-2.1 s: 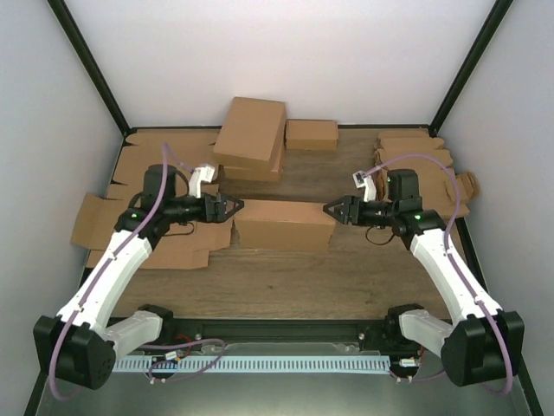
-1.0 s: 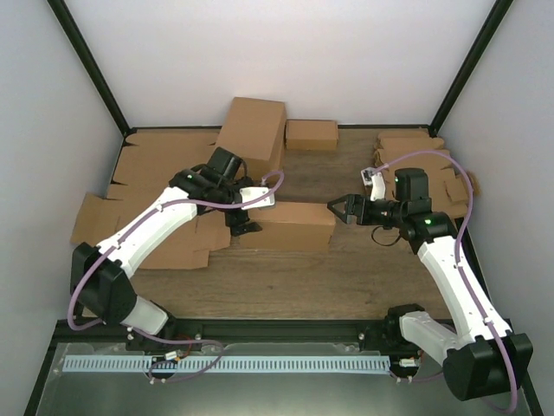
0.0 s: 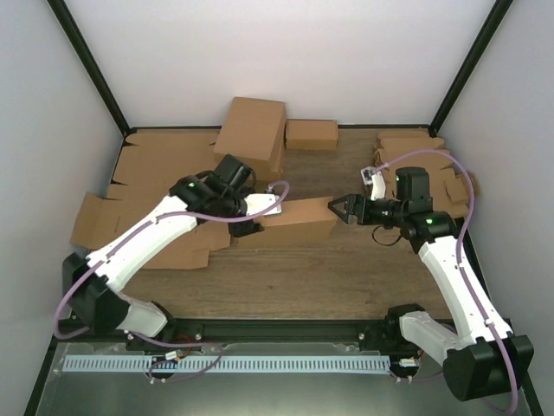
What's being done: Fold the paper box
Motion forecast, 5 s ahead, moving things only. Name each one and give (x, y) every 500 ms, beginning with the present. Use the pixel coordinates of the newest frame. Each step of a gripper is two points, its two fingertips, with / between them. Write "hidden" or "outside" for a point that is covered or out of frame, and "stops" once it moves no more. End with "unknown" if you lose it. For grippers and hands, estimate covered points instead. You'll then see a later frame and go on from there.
folded brown cardboard box: (285, 223) (255, 149) (242, 118) (250, 116) (253, 123) stops
robot's left gripper: (258, 206)/(261, 229) (208, 156)/(227, 174) (233, 120)/(245, 136) (247, 115)/(256, 130) (250, 129)/(267, 152) (266, 134)/(291, 153) (281, 160)/(283, 160) (291, 147)/(292, 147) (293, 126)/(293, 126) (277, 142)/(278, 142) (216, 138)/(219, 138)
robot's right gripper: (330, 205)/(346, 205) (334, 197)/(351, 198) (336, 195)/(353, 197) (337, 195)/(354, 197) (337, 193)/(353, 195) (337, 193)/(352, 196) (335, 194)/(351, 196) (335, 193)/(350, 196) (334, 190)/(349, 193) (326, 174)/(336, 180) (314, 150)/(314, 150)

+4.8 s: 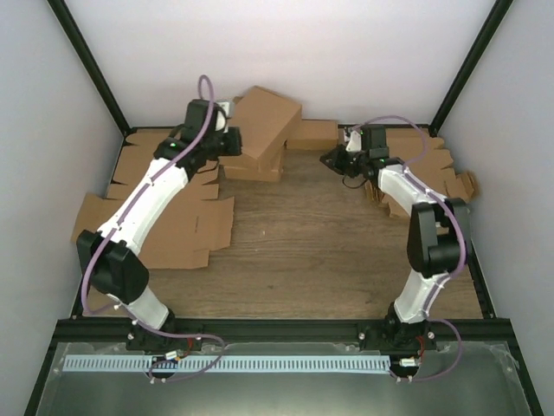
robot's left gripper: (237, 136)/(238, 136) (193, 139)/(204, 135) (195, 134)/(204, 129) (205, 142)/(211, 138) (207, 142)/(216, 136) (192, 137)/(196, 134) (207, 149)/(208, 148) (212, 149)/(213, 149) (213, 146)/(214, 146) (217, 151)/(220, 148) (207, 148)/(210, 145)
robot's right gripper: (321, 159)/(321, 159) (305, 140)/(305, 140) (297, 128)/(297, 128) (289, 123)/(289, 123) (287, 124)/(287, 124) (291, 131)/(292, 131) (279, 157)/(279, 157) (275, 150)/(275, 150) (277, 150)/(277, 150) (283, 149)/(283, 149) (283, 152)/(283, 152)

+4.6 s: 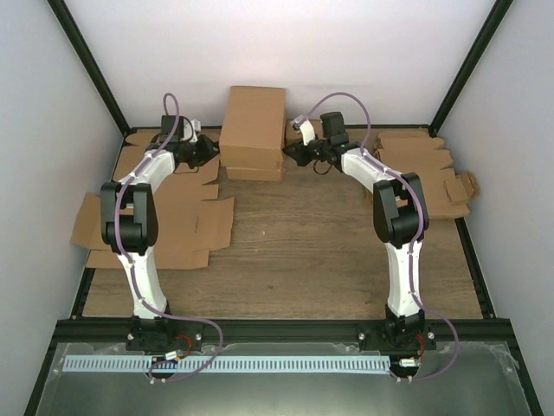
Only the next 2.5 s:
robot's left gripper: (215, 151)/(219, 148) (209, 145)/(210, 144) (223, 151)/(223, 151) (203, 151)/(209, 147) (176, 191)/(201, 182) (174, 230)/(200, 224)
robot's right gripper: (284, 151)/(284, 150) (282, 153)/(283, 152) (282, 143)/(282, 143) (302, 144)/(314, 140) (328, 186)/(356, 187) (348, 218)/(376, 222)

